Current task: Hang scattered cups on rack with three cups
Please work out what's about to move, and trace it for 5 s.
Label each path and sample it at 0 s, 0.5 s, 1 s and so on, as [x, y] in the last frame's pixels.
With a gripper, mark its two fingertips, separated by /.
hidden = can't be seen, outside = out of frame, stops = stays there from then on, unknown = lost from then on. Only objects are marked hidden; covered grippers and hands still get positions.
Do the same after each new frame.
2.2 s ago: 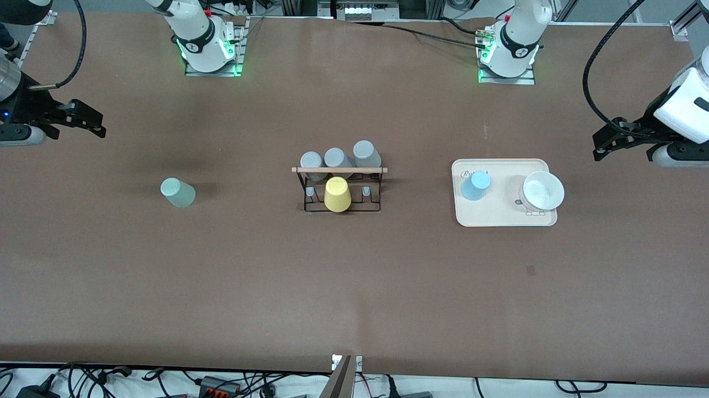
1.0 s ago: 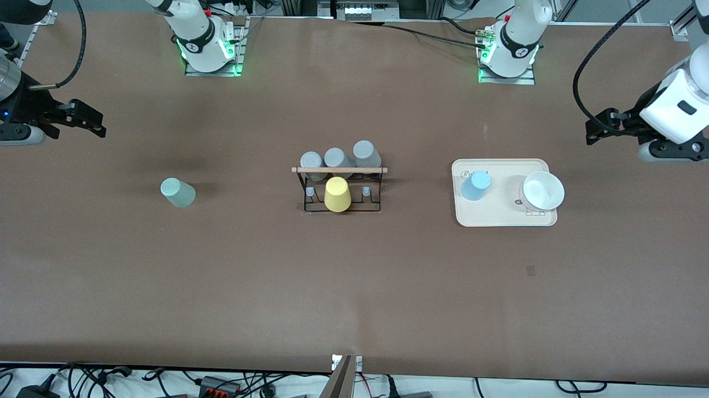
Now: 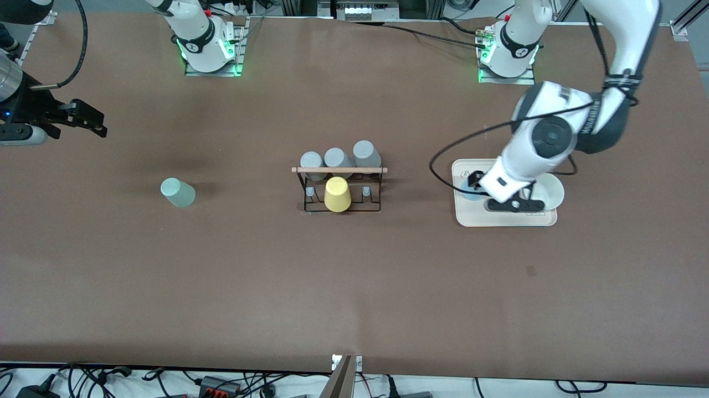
robot's left gripper: [476, 187]/[510, 188] [469, 187]/[500, 187] [467, 184]/[498, 183] [462, 184]/[488, 184] [475, 187]/[497, 187] [427, 176]/[453, 179] [362, 177]/[386, 178] [349, 179]/[373, 180] [358, 189]/[382, 189] [357, 194]/[381, 194] [351, 186]/[374, 186]

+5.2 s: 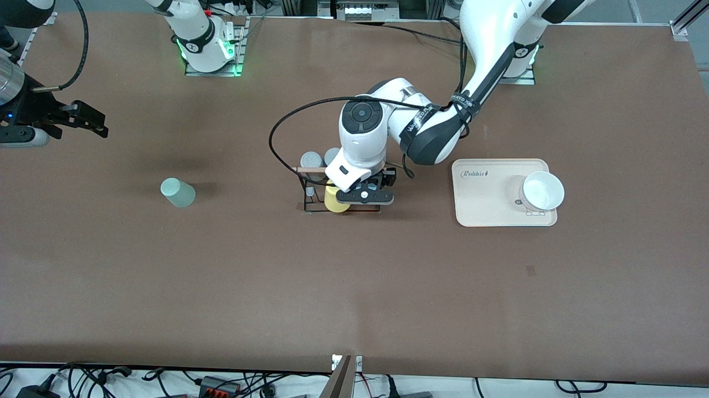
mint green cup: [178, 192] [178, 192] [178, 192] [178, 192] [178, 192] [178, 192] [178, 192] [181, 193] [200, 195] [218, 197] [241, 197]
robot's left gripper: [355, 187]/[378, 187] [353, 187]/[375, 188] [349, 190]/[380, 191] [386, 188]/[423, 186] [483, 168]/[526, 171] [534, 140]/[578, 147] [574, 132]/[620, 135] [578, 138]/[623, 141] [559, 136]/[605, 139] [569, 138]/[615, 138] [567, 136]/[612, 137]
robot's right gripper: [62, 134]/[104, 134] [66, 136]/[108, 135] [80, 144]/[119, 143] [107, 159]/[142, 158] [136, 176]/[167, 175] [148, 187]/[178, 187] [152, 187]/[181, 187] [155, 186]/[183, 187] [162, 187]/[182, 187] [166, 189]/[188, 186] [228, 188]/[252, 185]

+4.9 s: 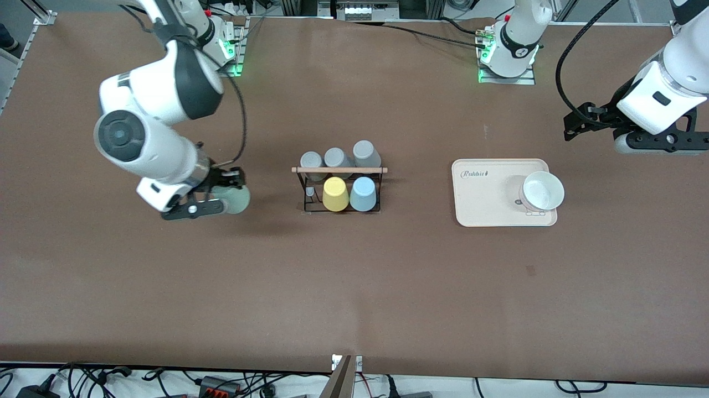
mint green cup: [232, 198] [265, 195] [299, 191] [307, 191] [310, 194] stops
robot's right gripper: [212, 189]/[237, 186] [253, 190]/[277, 187] [282, 180]/[306, 178] [294, 179]/[317, 178] [294, 181]/[317, 180] [295, 185]/[318, 184] [284, 189]/[317, 191] [237, 190]/[273, 195] [142, 193]/[182, 198] [51, 188]/[95, 188] [44, 179]/[89, 179]

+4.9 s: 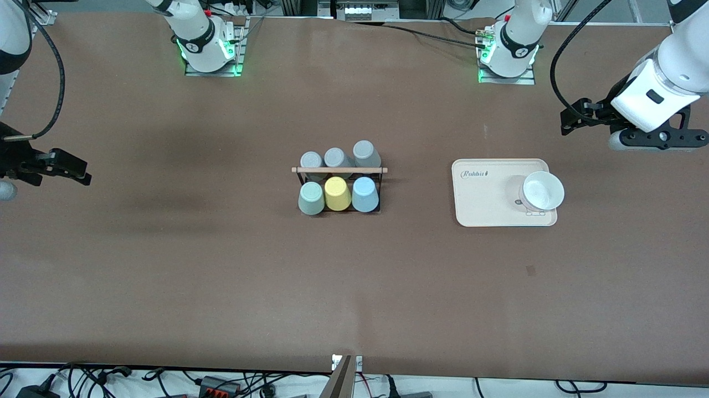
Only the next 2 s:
robot's right gripper: [42, 180]/[87, 180] [51, 160]/[95, 159] [56, 154]/[99, 154] [61, 148]/[104, 147] [59, 142]/[102, 141]

